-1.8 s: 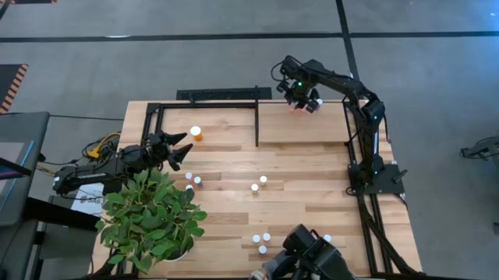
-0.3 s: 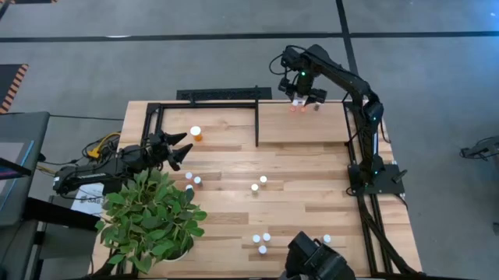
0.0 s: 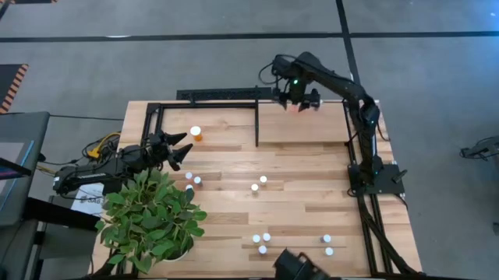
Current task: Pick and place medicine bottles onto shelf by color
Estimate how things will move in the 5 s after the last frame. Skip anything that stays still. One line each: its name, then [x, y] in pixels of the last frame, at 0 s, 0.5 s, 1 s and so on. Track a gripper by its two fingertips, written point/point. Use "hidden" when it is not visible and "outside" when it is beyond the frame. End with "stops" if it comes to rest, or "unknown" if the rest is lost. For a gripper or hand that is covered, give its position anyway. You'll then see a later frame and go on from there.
white-capped yellow bottle: [264, 180] [264, 180] [264, 180] [264, 180] [264, 180] [264, 180] [263, 180] [262, 180] [267, 166] [276, 144] [285, 123]
robot's right gripper: [286, 111]/[299, 113] [274, 129]/[288, 131] [257, 155]/[271, 159] [258, 169]/[271, 173] [256, 175]/[269, 178] [255, 180]/[268, 183] [255, 178]/[267, 181] [258, 178]/[265, 180] [265, 169]/[271, 170] [280, 139]/[287, 141] [283, 121]/[289, 123]

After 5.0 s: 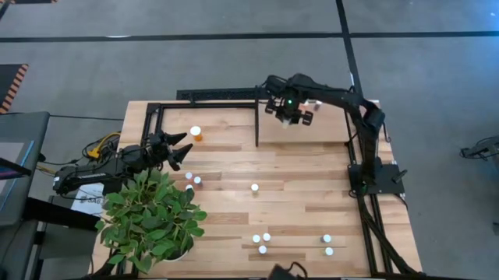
white-capped yellow bottle: [285, 123] [283, 115] [284, 110] [285, 110] [284, 109] [284, 108] [285, 107] [289, 115] [295, 117] [291, 112] [284, 110]
robot's right gripper: [283, 121]/[289, 123] [280, 111]/[286, 114] [282, 108]/[287, 113] [283, 108]/[288, 113] [282, 106]/[286, 111] [283, 105]/[287, 110] [283, 103]/[287, 108] [287, 113]/[292, 117] [295, 114]/[299, 118] [285, 111]/[290, 115] [282, 112]/[286, 116]

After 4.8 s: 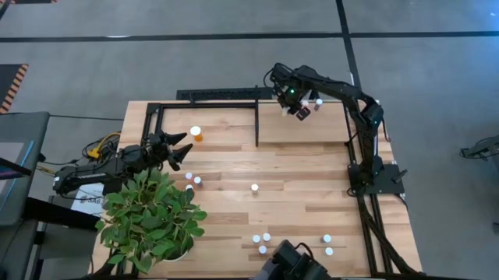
robot's right gripper: [283, 108]/[288, 113] [280, 108]/[284, 112] [280, 110]/[284, 114] [280, 108]/[284, 112] [280, 106]/[285, 112] [279, 101]/[287, 108] [281, 96]/[289, 102] [297, 92]/[307, 97] [297, 116]/[306, 119] [270, 163]/[279, 165] [252, 187]/[261, 188]

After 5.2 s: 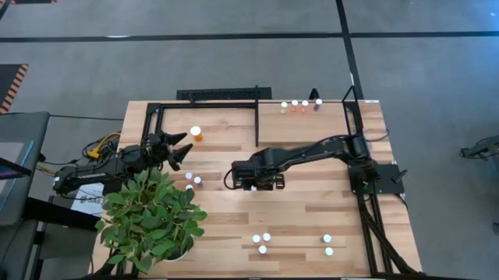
white-capped yellow bottle: [255, 189] [255, 189] [255, 188] [255, 188] [255, 187] [273, 164] [291, 141] [301, 127] [302, 119] stops
robot's right gripper: [248, 189]/[260, 189] [245, 187]/[262, 187] [246, 189]/[262, 189] [248, 191]/[259, 191] [252, 190]/[259, 190] [265, 166]/[272, 166] [288, 143]/[295, 144] [304, 127]/[310, 129] [298, 120]/[304, 123] [297, 115]/[302, 118] [297, 116]/[302, 119]

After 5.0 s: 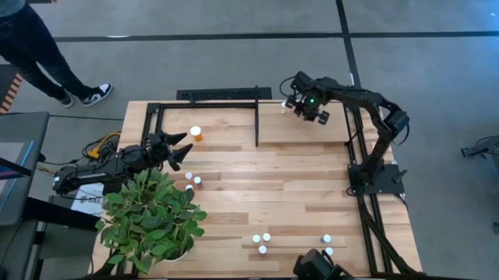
robot's right gripper: [297, 116]/[302, 119] [296, 118]/[301, 121] [294, 116]/[300, 119] [291, 112]/[302, 117] [295, 111]/[309, 115] [312, 115]/[326, 119] [320, 157]/[334, 164] [320, 203]/[335, 209] [322, 225]/[338, 227] [324, 239]/[339, 238] [323, 236]/[338, 236]

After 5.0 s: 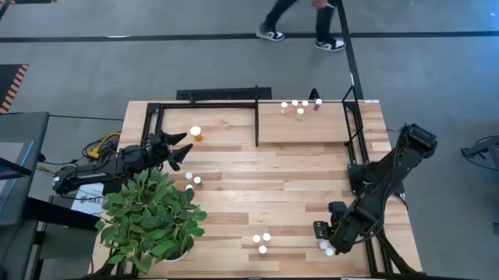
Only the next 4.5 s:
white-capped purple bottle: [323, 244] [323, 244] hidden hidden hidden hidden hidden [324, 150] [324, 139] [324, 131]
robot's right gripper: [323, 236]/[338, 236] [316, 241]/[330, 240] [314, 248]/[328, 245] [316, 249]/[327, 246] [318, 246]/[325, 245] [317, 228]/[325, 228] [318, 183]/[326, 185] [319, 151]/[325, 157] [320, 133]/[324, 140] [319, 120]/[322, 127]

